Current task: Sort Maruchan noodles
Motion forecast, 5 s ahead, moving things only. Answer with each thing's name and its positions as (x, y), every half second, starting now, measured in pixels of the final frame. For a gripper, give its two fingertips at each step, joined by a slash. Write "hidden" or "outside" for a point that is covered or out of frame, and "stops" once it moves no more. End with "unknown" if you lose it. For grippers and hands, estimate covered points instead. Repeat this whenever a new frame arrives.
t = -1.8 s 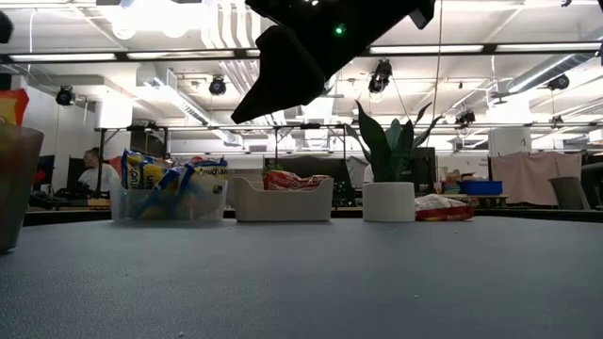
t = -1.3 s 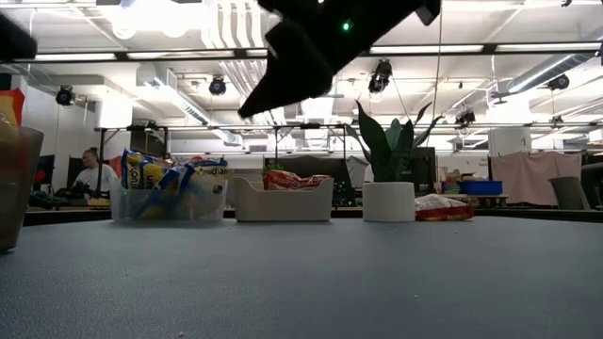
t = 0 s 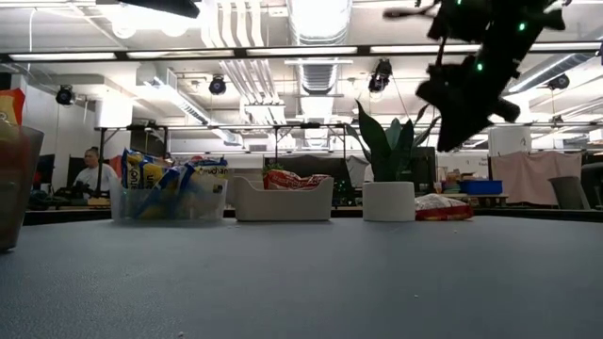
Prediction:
red Maruchan ramen packet: (440, 208) (440, 208) (440, 208) (442, 208) (440, 207) (436, 206) (420, 205) (396, 207) (372, 210) stops
green plant in white pot: (389, 169) (389, 169) (389, 169) (389, 169) (387, 169) (379, 169) (370, 168) stops
robot's left gripper: (199, 14)/(199, 14) (203, 19)/(203, 19) (204, 17)/(204, 17) (209, 10)/(209, 10) (209, 10)/(209, 10) (213, 2)/(213, 2) outside (236, 12)/(236, 12) (275, 72)/(275, 72) (321, 163)/(321, 163) (329, 173)/(329, 173)
robot's right gripper: (439, 149)/(443, 150) (447, 179)/(451, 179) (448, 188)/(453, 189) (455, 211)/(459, 212) (454, 214)/(459, 215) (454, 220)/(459, 222) (436, 215)/(439, 217) (385, 124)/(386, 127) (396, 139)/(397, 142) (402, 154)/(403, 157) (392, 163)/(406, 182)

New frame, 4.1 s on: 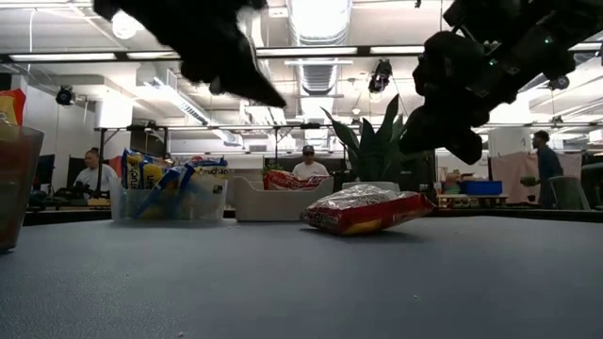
red Maruchan ramen packet: (367, 210) (367, 210) (367, 210) (369, 208) (372, 202) (371, 202) (365, 200) (366, 173) (356, 162) (339, 179) (327, 202)
robot's left gripper: (284, 97)/(284, 97) (328, 165)/(328, 165) (329, 175)/(329, 175) (333, 205)/(333, 205) (329, 240)/(329, 240) (330, 237)/(330, 237) (322, 229)/(322, 229) (297, 187)/(297, 187) (271, 124)/(271, 124) (260, 85)/(260, 85) (264, 97)/(264, 97)
robot's right gripper: (400, 145)/(401, 148) (402, 155)/(405, 160) (383, 169)/(400, 191) (365, 193)/(390, 221) (334, 175)/(351, 214) (328, 178)/(345, 215) (331, 184)/(341, 205) (339, 168)/(348, 176) (331, 146)/(336, 143) (314, 182)/(320, 175) (296, 157)/(303, 156)

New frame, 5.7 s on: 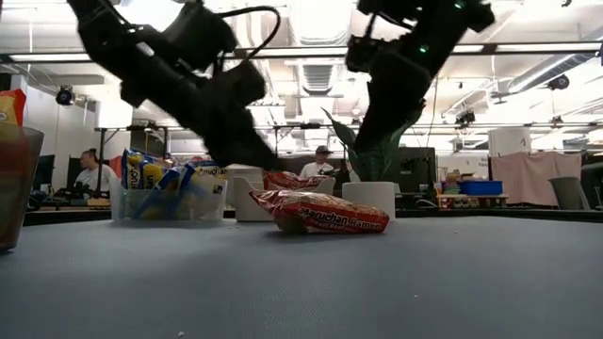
red Maruchan ramen packet: (322, 212) (322, 212) (322, 212) (323, 212) (323, 212) (332, 211) (337, 211) (337, 212) (337, 203) (329, 183) (311, 155)
robot's left gripper: (281, 170)/(281, 170) (264, 173)/(266, 168) (250, 183)/(269, 165) (251, 185)/(280, 165) (248, 204)/(281, 185) (269, 221)/(302, 199) (284, 222)/(313, 201) (292, 214)/(306, 203) (299, 186)/(304, 181) (304, 171)/(304, 171) (303, 123)/(303, 123)
robot's right gripper: (357, 148)/(360, 151) (349, 138)/(352, 148) (360, 100)/(358, 107) (390, 61)/(387, 68) (399, 58)/(395, 65) (399, 59)/(395, 65) (399, 61)/(395, 67) stops

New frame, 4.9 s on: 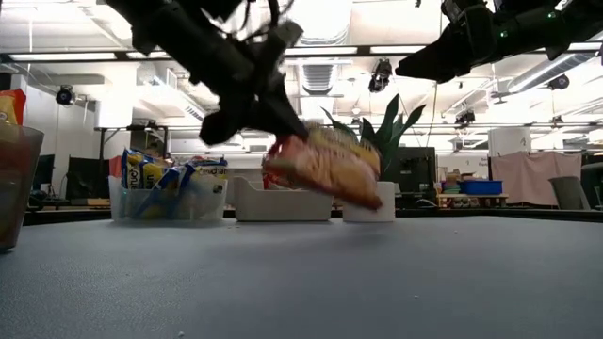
red Maruchan ramen packet: (323, 167) (264, 110) (232, 153) (255, 179) (255, 179) (254, 181) (255, 180) (255, 179) (253, 180) (249, 182) (248, 183)
robot's left gripper: (306, 141)/(306, 140) (259, 84)/(259, 84) (236, 98)/(236, 98) (248, 100)/(248, 100) (265, 130)/(265, 130) (255, 148)/(255, 148) (255, 143)/(255, 143) (266, 129)/(266, 129) (267, 159)/(267, 159) (249, 159)/(249, 159) (245, 164)/(245, 164)
robot's right gripper: (399, 64)/(396, 70) (399, 64)/(396, 70) (399, 67)/(396, 73) (399, 74)/(398, 78) (399, 74)/(398, 79) (399, 74)/(398, 78) (399, 74)/(398, 78) (400, 75)/(398, 79) stops

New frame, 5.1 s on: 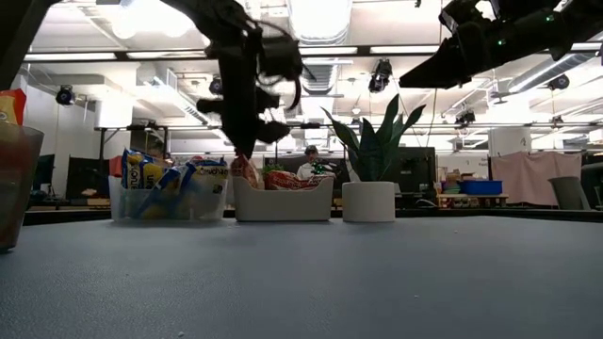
robot's left gripper: (246, 160)/(246, 160) (244, 107)/(244, 107) (199, 87)/(199, 87) (170, 90)/(170, 90) (150, 82)/(150, 82) (154, 105)/(154, 105) stops
robot's right gripper: (401, 80)/(399, 83) (401, 79)/(399, 82) (414, 70)/(410, 74) (446, 74)/(439, 81) (470, 59)/(462, 67) (468, 91)/(460, 97) (462, 113)/(459, 121) (462, 126)/(458, 131) stops

